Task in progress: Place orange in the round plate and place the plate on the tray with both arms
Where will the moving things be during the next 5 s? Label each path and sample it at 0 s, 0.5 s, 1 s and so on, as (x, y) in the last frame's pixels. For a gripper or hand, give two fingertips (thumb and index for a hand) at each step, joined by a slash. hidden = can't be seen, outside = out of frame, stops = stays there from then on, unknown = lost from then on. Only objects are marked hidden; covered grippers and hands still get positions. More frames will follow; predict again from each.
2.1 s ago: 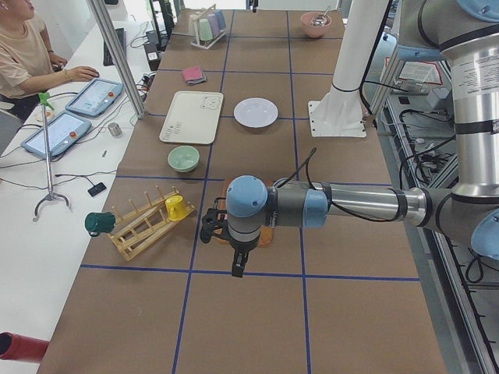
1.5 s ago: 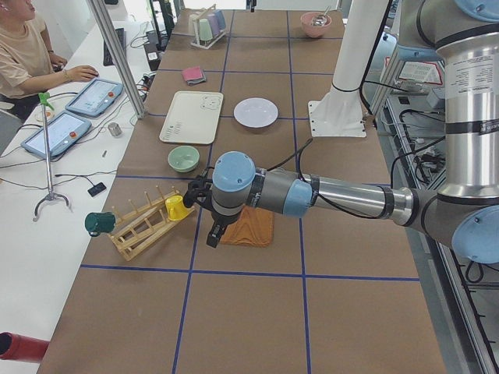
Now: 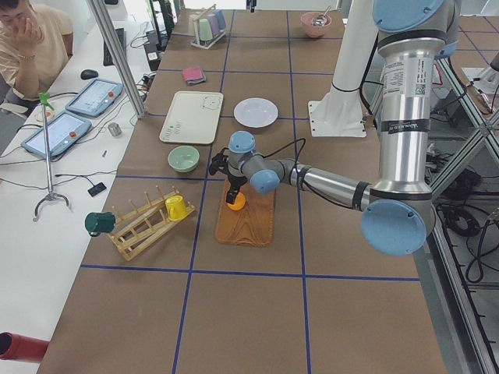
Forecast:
orange: (236, 201) (236, 201) (236, 201) (237, 187) (238, 159) (239, 132) (244, 113) (250, 109) (252, 112) (252, 112) hidden
human hand on the left: (16, 30)/(21, 19) (16, 32)/(20, 22) (10, 31)/(14, 21) (6, 41)/(10, 34) (8, 65)/(11, 63) (10, 88)/(12, 92) (16, 102)/(19, 110) (23, 104)/(28, 113) (22, 105)/(27, 113) (14, 105)/(18, 113) (13, 104)/(16, 110)
human hand on the right: (37, 33)/(30, 20) (39, 34)/(32, 23) (32, 34)/(25, 22) (31, 38)/(27, 28) (43, 49)/(43, 42) (54, 59)/(59, 56) (60, 64)/(68, 62) stops
robot's left gripper: (232, 203)/(240, 186) (230, 207)/(238, 190) (230, 214)/(238, 197) (231, 210)/(238, 196) (226, 186)/(233, 173) (228, 146)/(232, 135) (244, 120)/(245, 110) (250, 118)/(252, 108) (252, 113)/(255, 102) (237, 125)/(244, 114) (208, 161)/(222, 150)
robot's right gripper: (253, 14)/(249, 8) (253, 14)/(249, 8) (253, 14)/(249, 8) (253, 14)/(249, 8) (254, 15)/(249, 9) (253, 15)/(250, 9) (253, 15)/(250, 9) (254, 15)/(250, 9) (253, 16)/(250, 10) (247, 18)/(246, 14) (241, 29)/(244, 28)

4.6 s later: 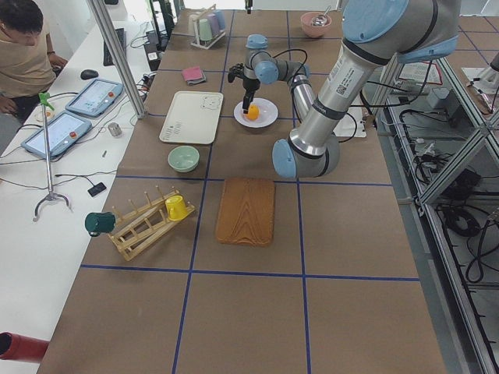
orange: (252, 112) hidden hidden (252, 112) (252, 112) (252, 112) (248, 112) (244, 111) (239, 110) (229, 102) (206, 101)
white round plate: (256, 112) (256, 112) (256, 112) (256, 112) (256, 112) (256, 112) (253, 111) (249, 109) (245, 107) (236, 98) (213, 98)
robot's left gripper: (233, 129)/(241, 118) (204, 166)/(220, 155) (192, 216)/(213, 201) (207, 253)/(222, 228) (218, 261)/(231, 234) stops
robot's right gripper: (246, 19)/(246, 15) (240, 31)/(244, 31) (243, 49)/(249, 50) (255, 65)/(262, 68) (263, 79)/(270, 83) (263, 93)/(269, 97) (261, 101)/(267, 104) (262, 106)/(263, 107) (256, 98)/(256, 99) (244, 84)/(245, 84) (224, 86)/(224, 87)

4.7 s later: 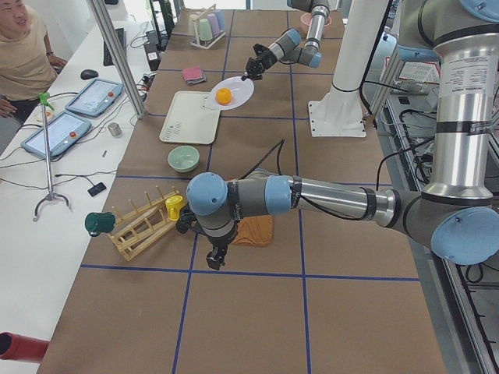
orange: (224, 97) (193, 104) (185, 108) stops
white round plate: (232, 93) (199, 102) (191, 106) (190, 110) stops
robot's right gripper: (238, 81)/(238, 82) (213, 92)/(214, 93) (200, 97)/(201, 98) (207, 97)/(213, 100) (215, 77)/(220, 71) (221, 41)/(220, 35) (233, 21)/(229, 14) (251, 14)/(245, 8) (258, 9)/(252, 3) stops

